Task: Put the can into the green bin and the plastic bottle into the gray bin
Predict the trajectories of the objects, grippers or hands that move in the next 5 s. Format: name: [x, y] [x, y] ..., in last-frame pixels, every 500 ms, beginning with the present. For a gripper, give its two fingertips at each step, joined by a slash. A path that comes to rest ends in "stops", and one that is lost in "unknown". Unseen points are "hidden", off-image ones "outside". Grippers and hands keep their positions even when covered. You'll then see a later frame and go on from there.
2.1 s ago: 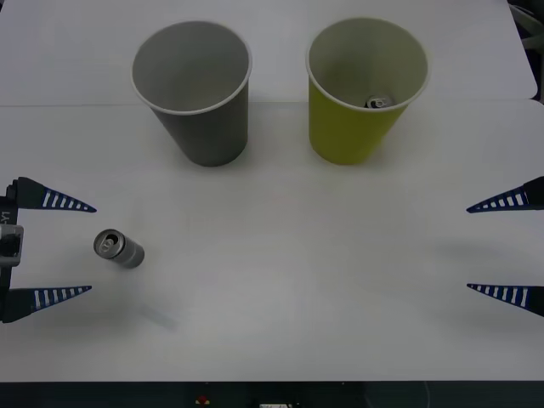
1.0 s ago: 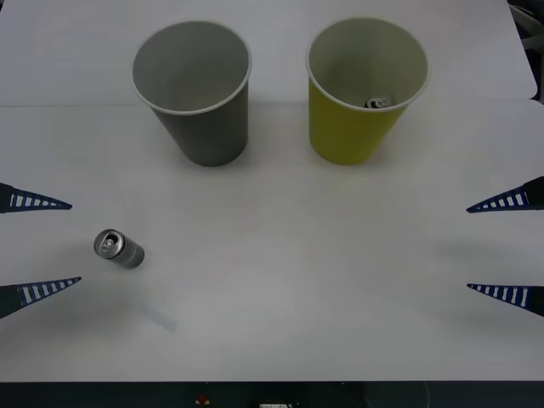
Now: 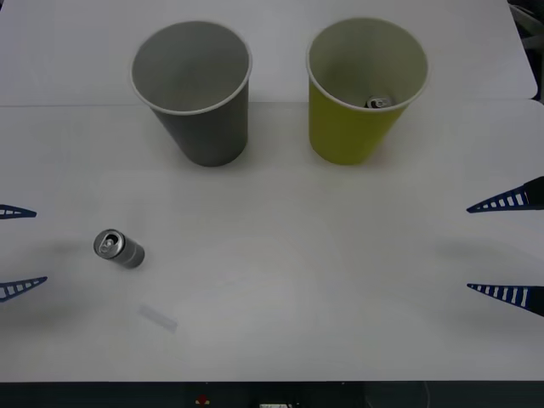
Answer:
black soda can: [119, 249] [119, 249] [119, 249] [119, 249] [119, 249] [120, 249] [123, 247] [127, 245] [124, 239] [117, 230] [118, 214]
robot's left gripper: [41, 280]/[31, 220] [56, 280]/[42, 227] [90, 278]/[72, 232] [106, 275]/[82, 230] [124, 272]/[98, 231] [148, 269]/[122, 230] [153, 259]/[135, 233] [145, 247]/[143, 244] [145, 245]/[143, 243] [133, 237]/[131, 234] [133, 221]/[132, 218]

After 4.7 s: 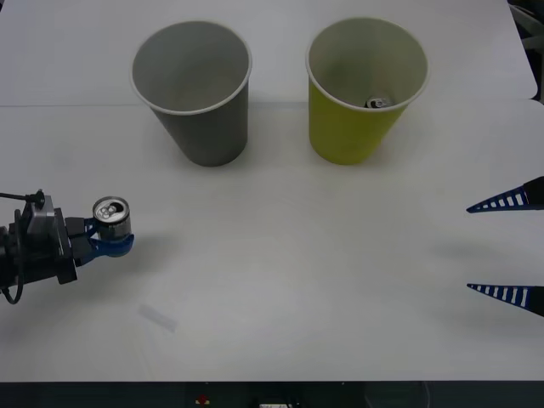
black soda can: [113, 226] [122, 203] [136, 179] [178, 141] [243, 83] [320, 38] [353, 32] [366, 41] [359, 67] [344, 98] [344, 109]
robot's left gripper: [133, 231]/[131, 228] [139, 211]/[138, 208] [153, 192]/[152, 189] [187, 160]/[185, 157] [254, 102]/[252, 100] [331, 38]/[328, 36] [366, 34]/[363, 32] [380, 39]/[377, 36] [397, 53]/[360, 23] [367, 57]/[327, 19] [316, 70]/[280, 27]

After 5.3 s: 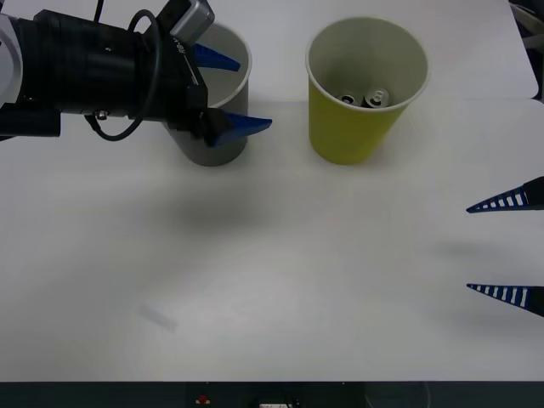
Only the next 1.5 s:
robot's left gripper: [263, 120]/[235, 68] [189, 188]/[171, 128] [128, 243]/[117, 177] [93, 289]/[85, 219]

